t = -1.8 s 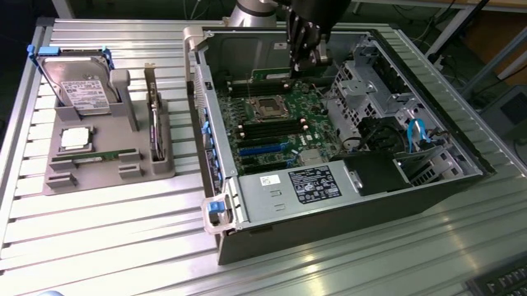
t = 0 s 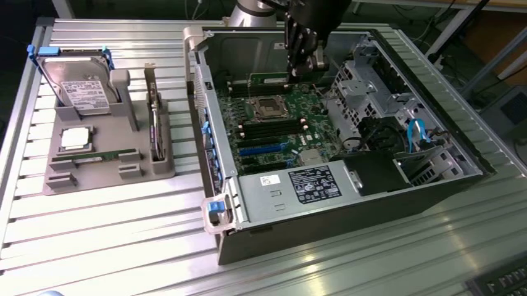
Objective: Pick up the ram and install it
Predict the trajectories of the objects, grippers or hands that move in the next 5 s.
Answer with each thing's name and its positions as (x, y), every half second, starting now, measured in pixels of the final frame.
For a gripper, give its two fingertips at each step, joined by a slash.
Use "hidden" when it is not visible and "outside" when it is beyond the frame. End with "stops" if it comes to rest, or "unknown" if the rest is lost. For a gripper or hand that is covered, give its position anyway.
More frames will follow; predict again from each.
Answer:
green RAM stick: (283, 77) (283, 81) (283, 85) (283, 89) (282, 92) (282, 95) (282, 97) (282, 99) (282, 101) stops
black robot gripper: (292, 78)/(291, 75) (292, 82)/(291, 79) (292, 86)/(291, 82) (292, 89)/(291, 86) (292, 93)/(291, 90) (291, 96)/(290, 92) (291, 98)/(290, 95) (291, 100)/(290, 97) (291, 102)/(290, 99) stops

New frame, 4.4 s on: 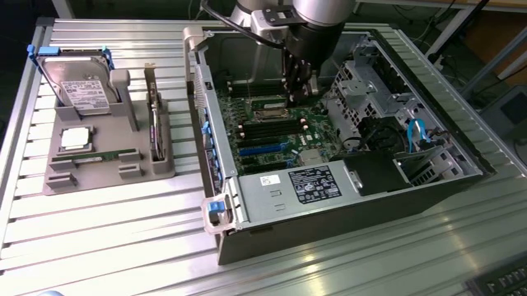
green RAM stick: (282, 103) (282, 104) (282, 105) (282, 105) (281, 105) (280, 107) (279, 108) (279, 109) (278, 110) stops
black robot gripper: (291, 104)/(290, 100) (291, 105)/(290, 101) (291, 106)/(290, 103) (291, 106)/(290, 102) (290, 106)/(290, 103) (289, 108)/(288, 105) (288, 108)/(288, 105) (288, 109)/(287, 106) (287, 111)/(287, 108) stops

